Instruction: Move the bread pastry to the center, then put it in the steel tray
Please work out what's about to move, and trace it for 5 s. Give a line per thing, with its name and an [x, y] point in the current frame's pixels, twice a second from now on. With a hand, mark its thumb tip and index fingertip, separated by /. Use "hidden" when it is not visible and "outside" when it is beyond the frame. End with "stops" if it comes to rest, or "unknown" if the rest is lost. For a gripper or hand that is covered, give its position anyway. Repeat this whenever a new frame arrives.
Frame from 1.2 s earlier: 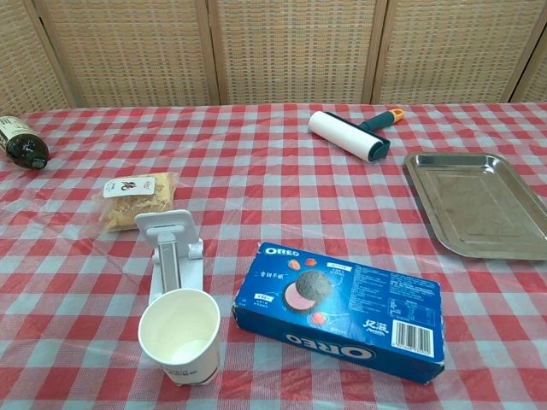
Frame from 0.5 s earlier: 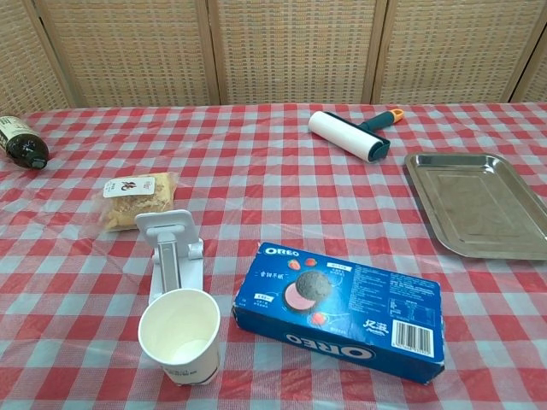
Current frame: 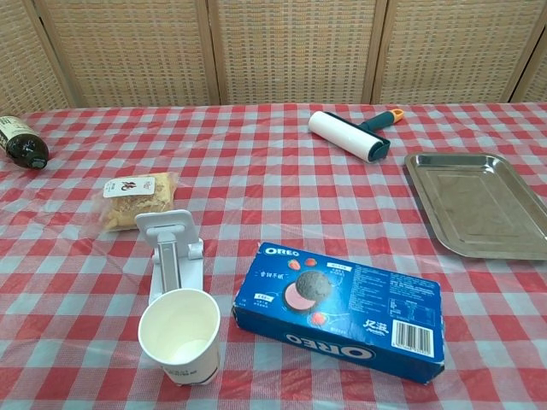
bread pastry in clear wrapper: [138, 202] [138, 202] [138, 202] [139, 197] [156, 169] [201, 122] [289, 124] [305, 174] stops
left robot hand: outside outside [90, 213]/[126, 140] [131, 220]/[158, 156] [154, 184]/[166, 134] [202, 137]/[212, 83] [280, 128]/[299, 69] [243, 126]/[268, 48] [106, 129]/[132, 38] [8, 179]/[43, 79] outside

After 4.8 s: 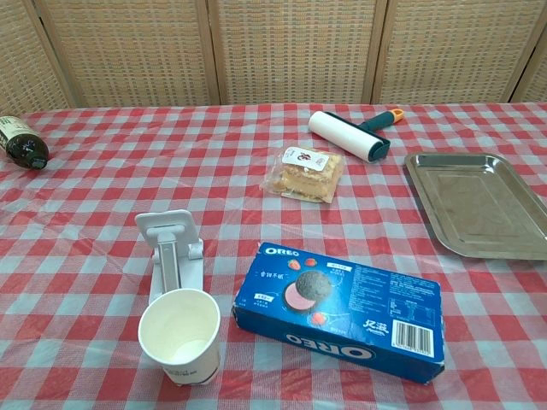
bread pastry in clear wrapper: [305, 174] [305, 174] [305, 174] [305, 174] [305, 175] [309, 178] [329, 160] [428, 127] [485, 162] [474, 181] [469, 189]
right robot hand: outside [410, 118]/[373, 16] [359, 151]/[327, 74] [333, 177]/[304, 115] [324, 195]/[296, 137] [319, 198]/[296, 147] [336, 179]/[318, 125] [435, 148]/[419, 89] [495, 180]/[478, 121] [503, 175]/[483, 107] outside

